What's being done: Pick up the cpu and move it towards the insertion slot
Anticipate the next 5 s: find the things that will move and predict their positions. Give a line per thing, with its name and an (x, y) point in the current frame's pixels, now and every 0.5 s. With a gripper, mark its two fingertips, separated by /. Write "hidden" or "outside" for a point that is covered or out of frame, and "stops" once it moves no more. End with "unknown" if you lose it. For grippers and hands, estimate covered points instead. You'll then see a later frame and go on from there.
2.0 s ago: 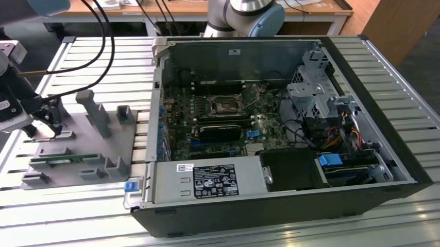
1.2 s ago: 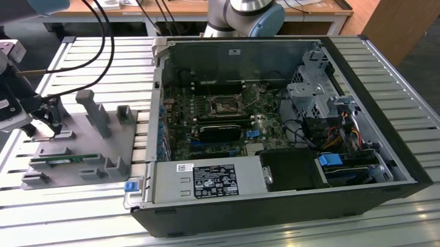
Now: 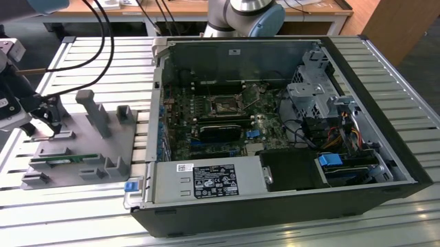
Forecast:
silver square CPU chip: (43, 131) (42, 131) (42, 130) (41, 129) (40, 128) (39, 127) (38, 126) stops
gripper: (56, 130)/(34, 132) (56, 130)/(33, 131) (55, 129)/(33, 131) (55, 129)/(32, 130) (54, 128)/(31, 130) (53, 127)/(30, 128) (52, 126)/(29, 128) stops

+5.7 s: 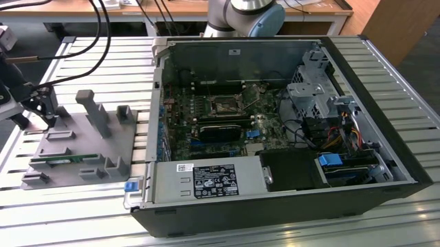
silver square CPU chip: (35, 123) (35, 123) (35, 123) (34, 123) (34, 122) (33, 121) (31, 120) (30, 119) (29, 117) stops
gripper: (50, 124)/(27, 125) (50, 123)/(27, 125) (50, 123)/(27, 125) (50, 123)/(26, 124) (49, 122)/(26, 124) (48, 121)/(24, 123) (47, 119)/(23, 121) (45, 118)/(21, 120) (44, 117)/(20, 118) stops

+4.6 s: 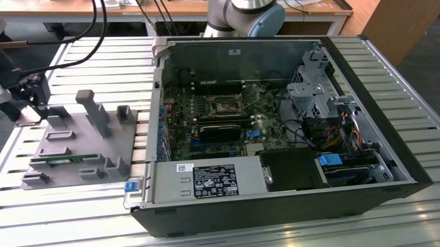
silver square CPU chip: (28, 116) (27, 115) (26, 114) (25, 113) (24, 112) (24, 111) (23, 111) (23, 111) (22, 110) stops
gripper: (43, 115)/(19, 117) (42, 114)/(18, 116) (42, 113)/(17, 115) (41, 112)/(16, 114) (40, 111)/(15, 113) (39, 110)/(14, 112) (39, 110)/(14, 112) (38, 110)/(13, 111) (38, 109)/(13, 111) stops

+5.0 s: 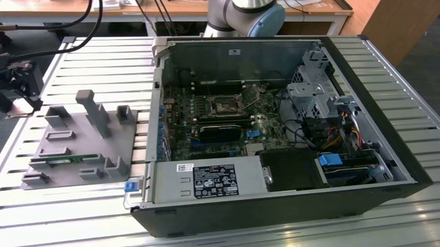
silver square CPU chip: (20, 108) (19, 107) (18, 106) (17, 105) (16, 103) (15, 102) (14, 101) (13, 100) (12, 99) (10, 97) (9, 95)
gripper: (36, 107)/(11, 108) (35, 106)/(10, 107) (35, 105)/(9, 106) (34, 104)/(8, 105) (33, 102)/(7, 104) (32, 101)/(6, 103) (31, 100)/(4, 102) (30, 99)/(4, 101) (29, 98)/(2, 99) (28, 96)/(1, 98) (27, 94)/outside

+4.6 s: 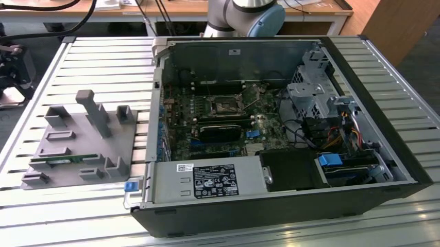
silver square CPU chip: (10, 97) (9, 95) (8, 93) (6, 91) (5, 89) (3, 87) (2, 85) (0, 83) (0, 79) (0, 75) (0, 70)
gripper: (28, 96)/(1, 97) (27, 94)/outside (25, 92)/outside (24, 91)/outside (22, 89)/outside (21, 87)/outside (19, 85)/outside (17, 82)/outside (14, 79)/outside (11, 74)/outside (7, 70)/outside

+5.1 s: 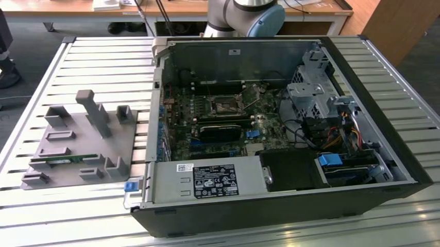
silver square CPU chip: (0, 69) (0, 68) (0, 68) (1, 68) (2, 67) (6, 67) (10, 67) (14, 67) (16, 67) stops
gripper: (6, 69)/outside (5, 67)/outside (9, 67)/outside (13, 67)/outside (19, 67)/outside (24, 66)/outside (29, 66)/outside (33, 66)/(2, 67) (35, 66)/(5, 67) (37, 66)/(7, 67) (39, 66)/(9, 67)

